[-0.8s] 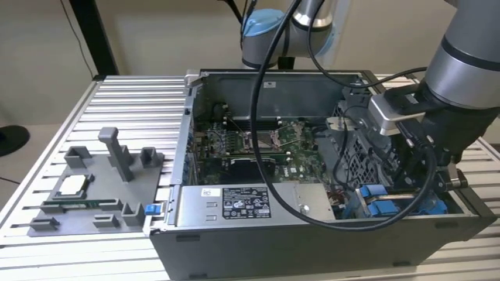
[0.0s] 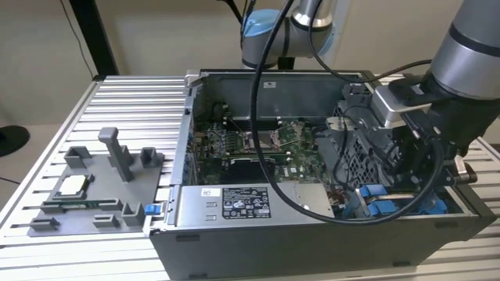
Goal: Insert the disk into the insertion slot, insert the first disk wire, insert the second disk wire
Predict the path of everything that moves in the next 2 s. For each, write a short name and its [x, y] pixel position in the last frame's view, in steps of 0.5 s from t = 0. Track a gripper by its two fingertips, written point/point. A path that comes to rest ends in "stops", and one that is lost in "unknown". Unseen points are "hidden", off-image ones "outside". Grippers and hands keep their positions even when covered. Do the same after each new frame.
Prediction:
gripper: [394, 150]/[425, 196] [398, 142]/[432, 189] [403, 134]/[438, 181] [407, 127]/[444, 175] [407, 126]/[444, 174]

